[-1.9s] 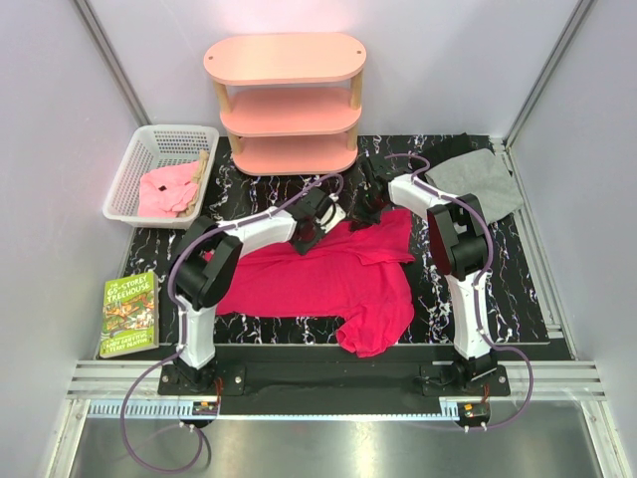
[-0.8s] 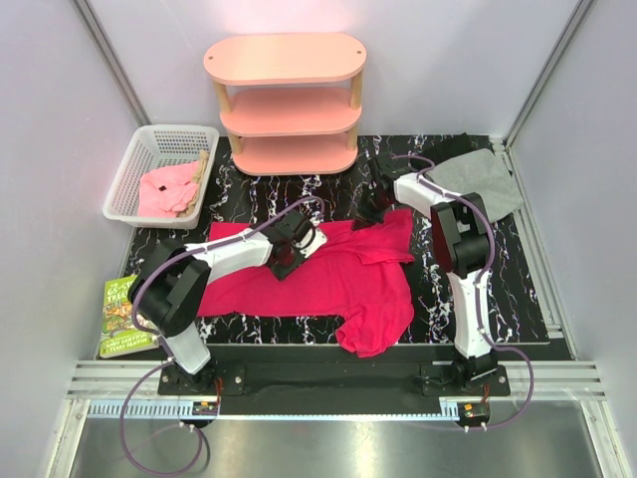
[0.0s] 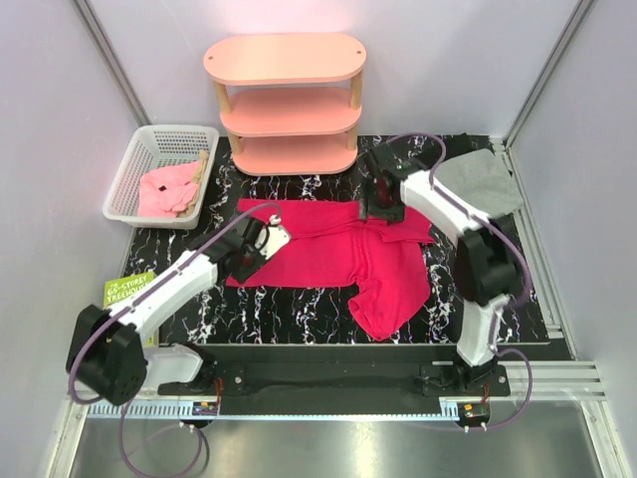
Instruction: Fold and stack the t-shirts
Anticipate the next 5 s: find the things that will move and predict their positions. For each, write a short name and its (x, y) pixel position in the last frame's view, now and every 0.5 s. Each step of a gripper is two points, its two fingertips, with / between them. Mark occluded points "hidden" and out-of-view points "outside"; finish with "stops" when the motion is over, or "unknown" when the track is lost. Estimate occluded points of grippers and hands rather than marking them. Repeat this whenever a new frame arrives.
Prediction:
red t-shirt: (344, 254) (345, 253) (345, 253) (345, 253) (345, 254) (344, 256) (336, 265) (334, 264) (336, 258) stops
robot's left gripper: (238, 266)/(244, 274) (227, 279)/(233, 286) (219, 279)/(226, 287) (219, 275)/(230, 287) (225, 281)/(226, 282) (220, 280)/(220, 280) (210, 278)/(210, 278) (208, 262)/(208, 262) (223, 230)/(223, 230) (214, 211)/(229, 231) (217, 193)/(240, 220)
robot's right gripper: (365, 220)/(387, 223) (369, 326)/(389, 322) (371, 344)/(390, 338) (378, 336)/(394, 332) (374, 334)/(380, 333) (386, 340)/(386, 340) (396, 344)/(396, 344) (394, 299)/(394, 299) (412, 254)/(412, 254) (398, 225)/(422, 228) (390, 210)/(409, 214)

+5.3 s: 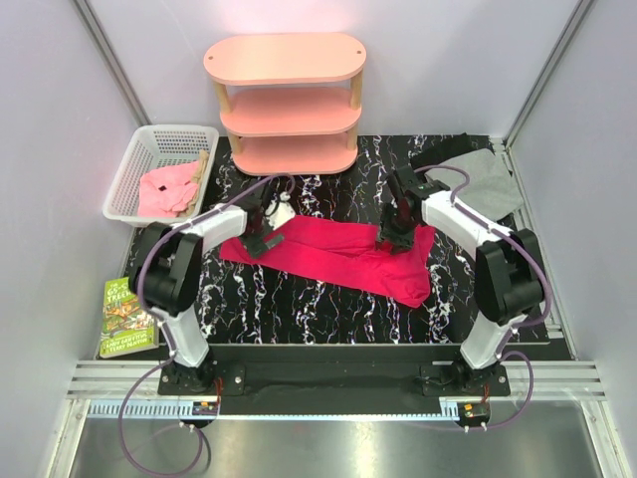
red t-shirt: (336, 256) (336, 255) (333, 257) (331, 258) (325, 255) (321, 250) (322, 250) (329, 250) stops
robot's left gripper: (236, 230)/(252, 253) (240, 221)/(257, 244) (234, 231)/(250, 255) (226, 227)/(244, 252) (240, 228)/(255, 251) (236, 244)/(249, 269) (266, 273)/(276, 300) (289, 305)/(294, 334) (279, 283)/(289, 310) (205, 204)/(236, 228) (137, 240)/(175, 240)
robot's right gripper: (376, 248)/(390, 253) (364, 237)/(376, 241) (368, 205)/(384, 209) (383, 238)/(397, 243) (383, 260)/(393, 264) (380, 228)/(390, 232) (375, 206)/(383, 210) (369, 195)/(377, 198) (375, 192)/(397, 199) (347, 183)/(373, 183) (288, 300)/(308, 281)

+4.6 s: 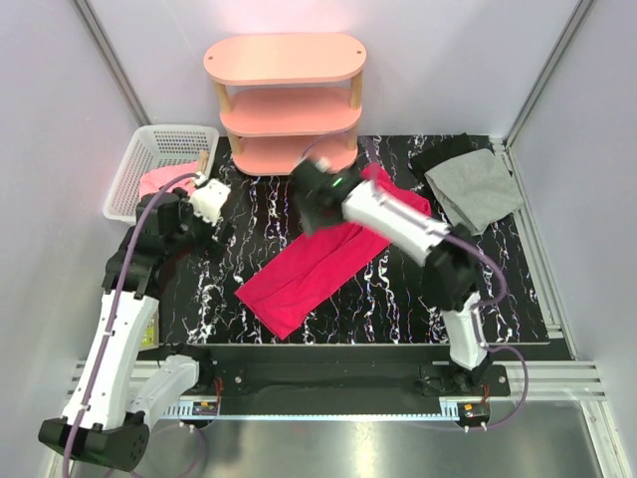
robot's left gripper: (194, 221)/(227, 240) (136, 245)/(172, 243) (147, 244)/(180, 241) (143, 248)/(173, 242) (139, 246)/(169, 240) (139, 245)/(170, 240) (140, 245)/(170, 240) (141, 245)/(171, 240) (141, 242)/(171, 237) (147, 240)/(176, 236) (153, 239)/(181, 235)
robot's right gripper: (314, 230)/(338, 222) (282, 302)/(302, 282) (263, 315)/(280, 295) (246, 318)/(264, 297) (251, 328)/(268, 308) (259, 314)/(270, 304) (264, 310)/(264, 310) (268, 323)/(268, 323) (295, 294)/(295, 294) (321, 274)/(321, 274) (333, 266)/(333, 266)

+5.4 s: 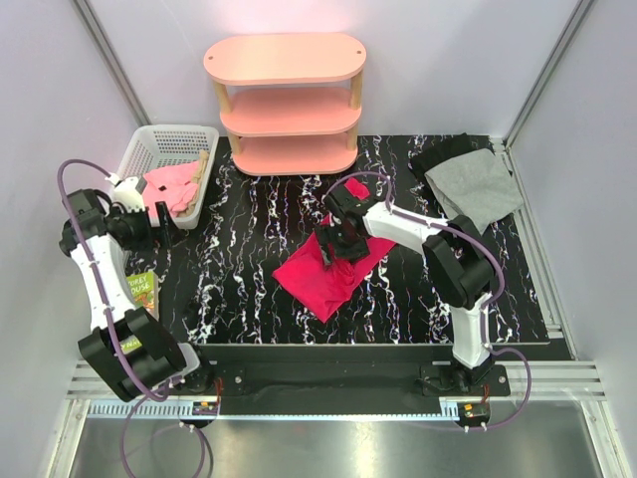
red t-shirt: (341, 250) (341, 250) (341, 250) (340, 251) (339, 251) (341, 249) (343, 248) (343, 248) (345, 248) (345, 248) (312, 279)
robot's right gripper: (325, 267)/(350, 262) (332, 223)/(361, 218) (299, 290)/(323, 275) (317, 295)/(340, 290) (315, 290)/(340, 283) (288, 317)/(309, 296) (291, 309)/(309, 290) (283, 307)/(299, 287) (289, 294)/(302, 280) (296, 288)/(296, 288) (265, 310)/(265, 310)

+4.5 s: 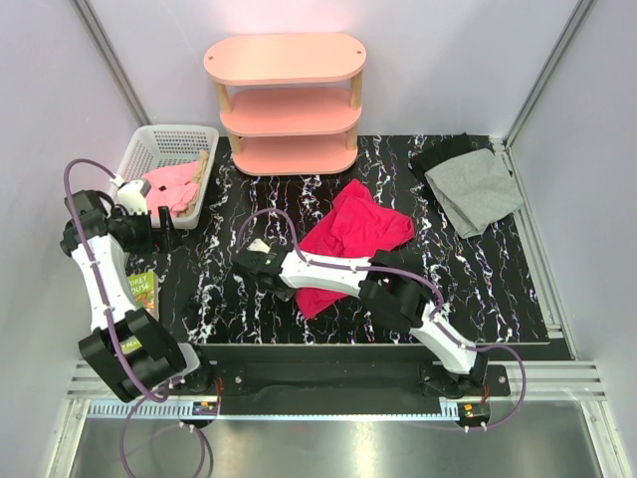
red t-shirt: (345, 248) (311, 280) (306, 291) (309, 283) (306, 290) (298, 304) (300, 300) stops
robot's right gripper: (296, 288)/(296, 288) (265, 310)/(265, 310) (266, 296)/(266, 296) (304, 259)/(304, 259) (267, 276)/(267, 276) (270, 304)/(270, 304) (296, 293)/(296, 293) (298, 279)/(304, 280) (317, 233)/(332, 240) (269, 266)/(279, 271) (280, 280)/(287, 295)

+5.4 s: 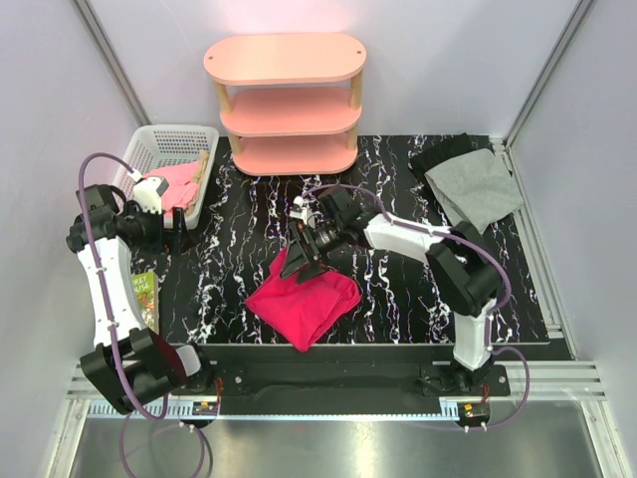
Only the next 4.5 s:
red t-shirt: (303, 298) (303, 300) (303, 300) (303, 300) (303, 300) (303, 300) (303, 300) (303, 300) (300, 302) (289, 308)
robot's right gripper: (281, 278)/(296, 283) (299, 316)/(317, 322) (272, 303)/(289, 304) (271, 327)/(290, 330) (251, 306)/(269, 308) (253, 314)/(270, 318) (291, 242)/(307, 249) (320, 243)/(337, 251) (306, 297)/(322, 305) (306, 305)/(311, 307)

